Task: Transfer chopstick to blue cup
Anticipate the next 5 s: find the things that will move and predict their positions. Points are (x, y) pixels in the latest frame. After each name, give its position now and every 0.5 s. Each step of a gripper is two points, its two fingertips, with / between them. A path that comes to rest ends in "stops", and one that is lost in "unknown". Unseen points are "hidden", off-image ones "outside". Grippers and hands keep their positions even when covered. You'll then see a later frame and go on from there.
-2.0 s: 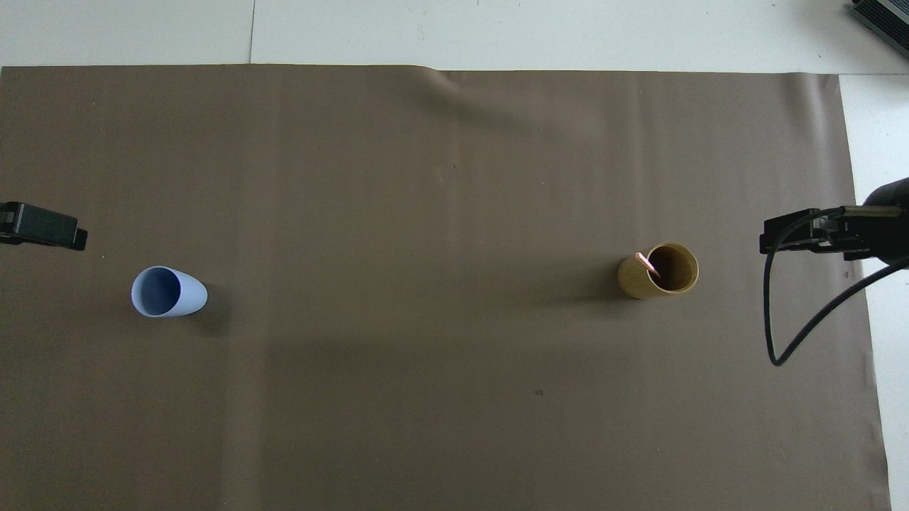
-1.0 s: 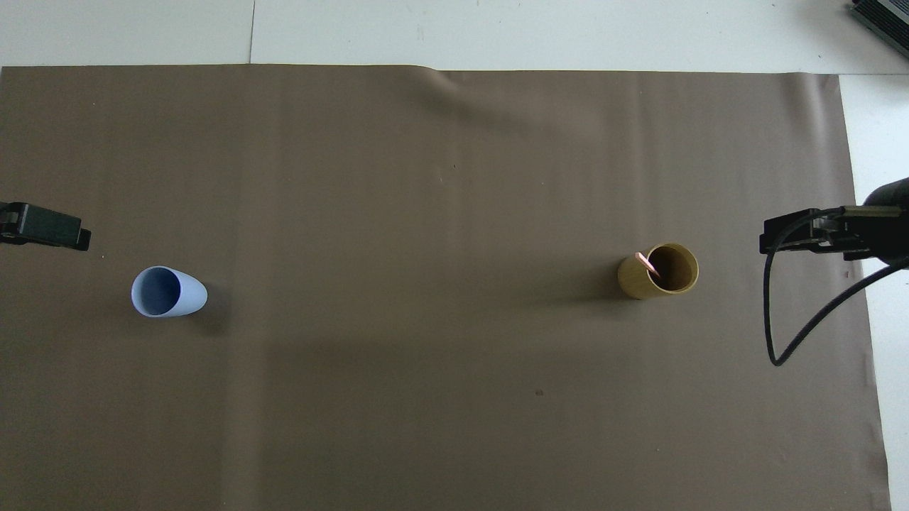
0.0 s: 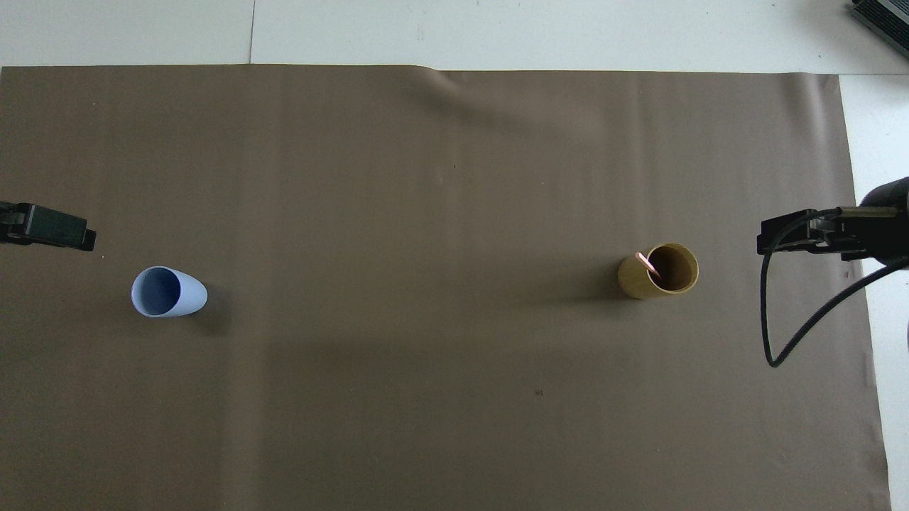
blue cup: (169, 292) (169, 292) (169, 292) (169, 292) (169, 292) (169, 292) (173, 286) (226, 268) (335, 266) (422, 295) (451, 304)
robot's left gripper: (83, 239)/(1, 233) (94, 229)/(17, 225) (119, 234)/(52, 232) (124, 256)/(62, 253) (145, 279)/(90, 277) (144, 282)/(126, 281) (140, 282)/(137, 282) (185, 256)/(183, 256) (306, 256)/(303, 256) (401, 293)/(398, 293) (432, 299)/(429, 299)
robot's right gripper: (844, 250)/(764, 244) (848, 249)/(768, 247) (792, 225)/(731, 257) (724, 219)/(685, 263) (715, 223)/(679, 268) (689, 223)/(660, 270) (669, 227)/(646, 272) (657, 238)/(643, 265) (646, 243)/(638, 258) (644, 247)/(642, 251) (649, 242)/(646, 247)

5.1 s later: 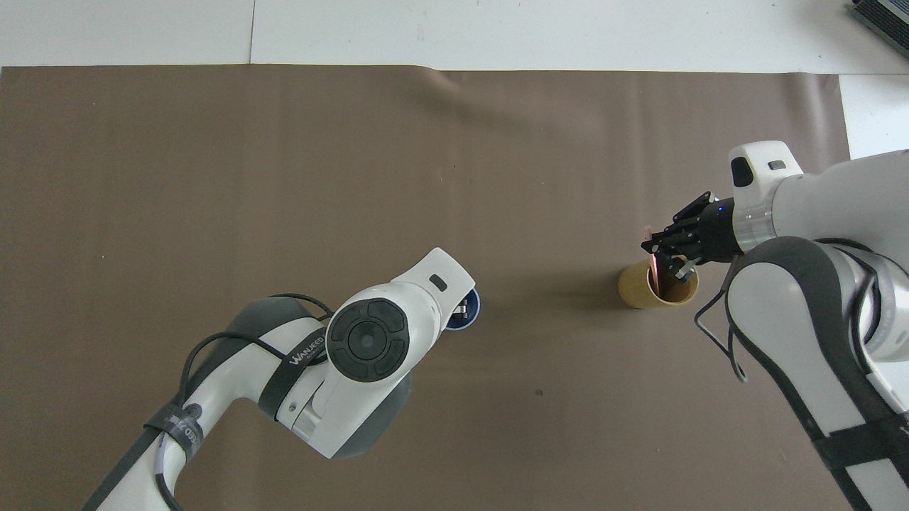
pink chopstick: (653, 264) (664, 261) (665, 261) (558, 262) (456, 243) (454, 259) (455, 274) (442, 282) stops
robot's left gripper: (431, 301)/(428, 301) (440, 301)/(417, 302) (412, 292)/(353, 291) (263, 276)/(198, 268) (136, 256)/(62, 242) (83, 235)/outside (74, 240)/outside (54, 241)/outside stops
robot's right gripper: (649, 241)/(647, 246) (656, 238)/(654, 242) (682, 229)/(678, 233) (543, 231)/(538, 234) (455, 212)/(450, 214) (457, 234)/(453, 236) (466, 245)/(453, 251) (499, 225)/(445, 250) (623, 204)/(554, 211) (764, 218)/(683, 206) outside/(831, 207)

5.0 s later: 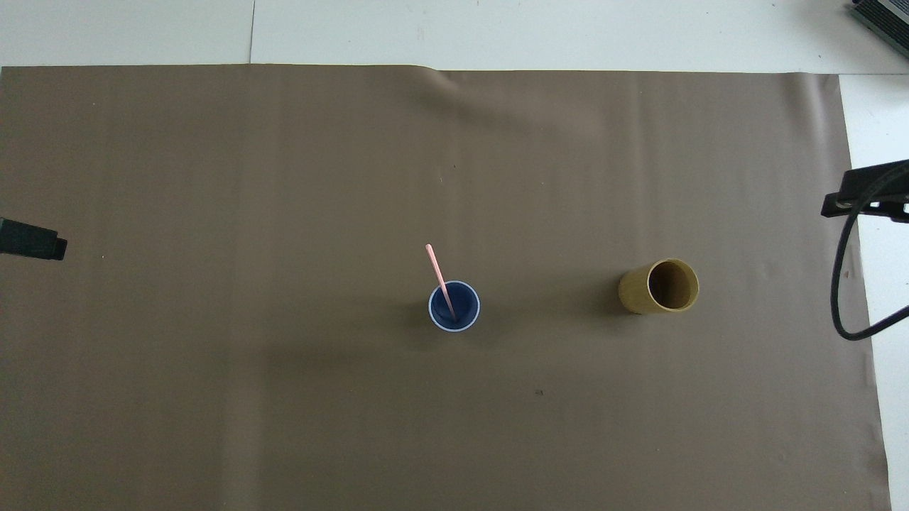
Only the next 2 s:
robot's right gripper: outside/(831, 207) (896, 253)/(813, 231) outside/(826, 232) outside/(836, 232) outside/(835, 232)

